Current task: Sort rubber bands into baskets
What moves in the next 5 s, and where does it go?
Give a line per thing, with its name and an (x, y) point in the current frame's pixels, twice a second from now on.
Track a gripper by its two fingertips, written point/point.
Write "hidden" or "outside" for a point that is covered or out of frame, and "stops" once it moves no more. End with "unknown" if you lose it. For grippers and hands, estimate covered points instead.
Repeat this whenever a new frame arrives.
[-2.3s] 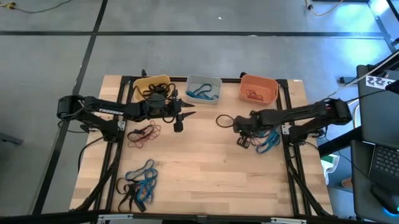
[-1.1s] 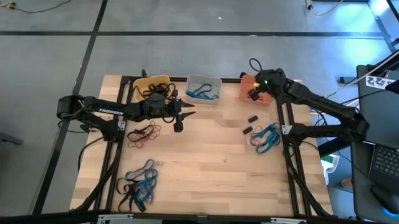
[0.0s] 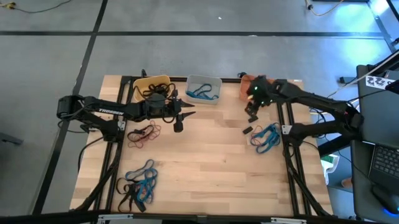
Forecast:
red rubber band: (150, 133) (150, 133) (150, 133) (150, 133) (150, 133) (150, 133) (150, 133) (150, 133) (154, 128) (157, 124) (159, 123)
robot's left gripper: (195, 107)/(195, 112) (186, 120)/(187, 126) (156, 130)/(158, 135) (143, 123)/(146, 127) (139, 126)/(142, 131) (138, 129)/(140, 133) (141, 128)/(141, 129) (144, 117)/(144, 118) (155, 111)/(155, 112) (154, 94)/(154, 94) (151, 83)/(151, 83)
robot's right gripper: (247, 107)/(252, 101) (229, 121)/(232, 113) (227, 124)/(230, 115) stops

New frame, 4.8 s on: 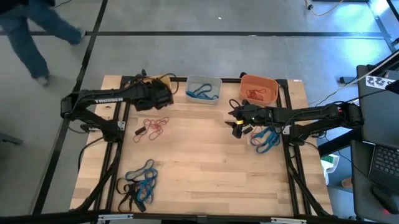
robot's left gripper: (150, 85)/(150, 85) (152, 86)/(152, 87) (150, 86)/(153, 89) (147, 103)/(151, 108) (143, 119)/(146, 124) (141, 127)/(144, 132) (140, 129)/(143, 133) (141, 131)/(141, 131) (153, 125)/(153, 125) (166, 108)/(166, 108) (169, 91)/(169, 91)

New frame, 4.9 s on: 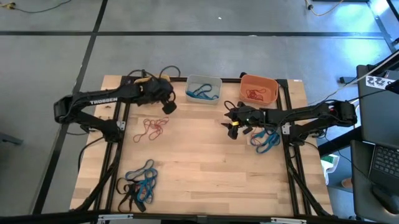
red rubber band: (159, 123) (159, 123) (159, 123) (159, 123) (159, 123) (159, 123) (159, 123) (159, 123) (161, 123) (173, 125) (189, 127)
robot's left gripper: (170, 94)/(170, 94) (164, 85)/(164, 85) (162, 87)/(163, 89) (157, 89)/(161, 94) (164, 106)/(167, 111) (166, 113)/(169, 118) (166, 116)/(169, 121) (167, 120)/(168, 123) (174, 121)/(174, 121) (191, 121)/(191, 121) (204, 125)/(204, 125)
robot's right gripper: (221, 123)/(225, 115) (221, 123)/(225, 115) (222, 124)/(225, 115) (222, 124)/(225, 115) (222, 124)/(225, 116) (222, 124)/(225, 116) (222, 124)/(225, 116) (222, 124)/(225, 116) (222, 124)/(225, 116) (219, 124)/(222, 115) (211, 127)/(213, 118)

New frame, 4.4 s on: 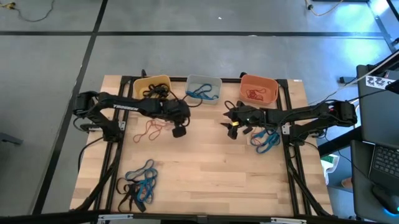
red rubber band: (170, 124) (185, 127) (201, 129) (207, 131) (208, 129) (220, 113) (232, 99) (241, 98) (250, 96) (255, 95) hidden
robot's left gripper: (186, 120)/(186, 120) (203, 124)/(203, 125) (208, 126)/(208, 126) (208, 126)/(208, 126) (208, 126)/(208, 126) (202, 126)/(202, 130) (199, 129)/(198, 133) stops
robot's right gripper: (221, 123)/(223, 115) (213, 126)/(215, 117) (205, 130)/(205, 121) (204, 133)/(203, 127) (203, 130)/(203, 129) (209, 120)/(209, 120) (235, 90)/(235, 89) (253, 77)/(253, 77) (255, 83)/(256, 83) (254, 93)/(258, 90) (248, 98)/(255, 94)

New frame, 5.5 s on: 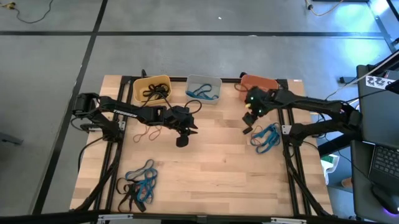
red rubber band: (256, 135) (256, 135) (256, 135) (256, 135) (256, 135) (256, 135) (256, 131) hidden (252, 96) (256, 96) hidden
robot's right gripper: (245, 120)/(251, 114) (247, 133)/(253, 128) (248, 137)/(254, 131) (248, 139)/(254, 134) (249, 138)/(251, 135) (250, 135)/(250, 135) (251, 125)/(251, 125) (250, 105)/(250, 105) (257, 89)/(258, 89) (260, 87)/(261, 86) (255, 101)/(261, 95)

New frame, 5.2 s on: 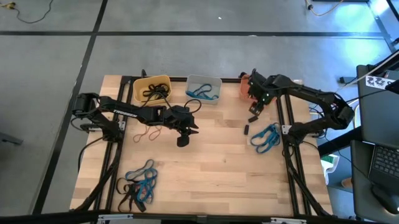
small wide black band: (246, 129) (246, 129) (246, 129) (246, 129) (246, 129) (240, 127) (223, 120) (213, 113) (210, 115) stops
robot's left gripper: (198, 129)/(198, 133) (198, 129)/(198, 133) (198, 129)/(198, 133) (199, 129)/(198, 133) (199, 129)/(198, 133) (199, 129)/(199, 133) (206, 124)/(205, 128) (207, 117)/(207, 122) (206, 108)/(207, 117) (208, 113)/(208, 122) (209, 115)/(209, 120)
robot's right gripper: (256, 108)/(260, 103) (249, 121)/(252, 114) (243, 126)/(249, 121) (245, 131)/(251, 127) (243, 134)/(249, 130) (245, 132)/(245, 131) (225, 123)/(225, 123) (215, 116)/(215, 116) (212, 119)/(212, 119) stops

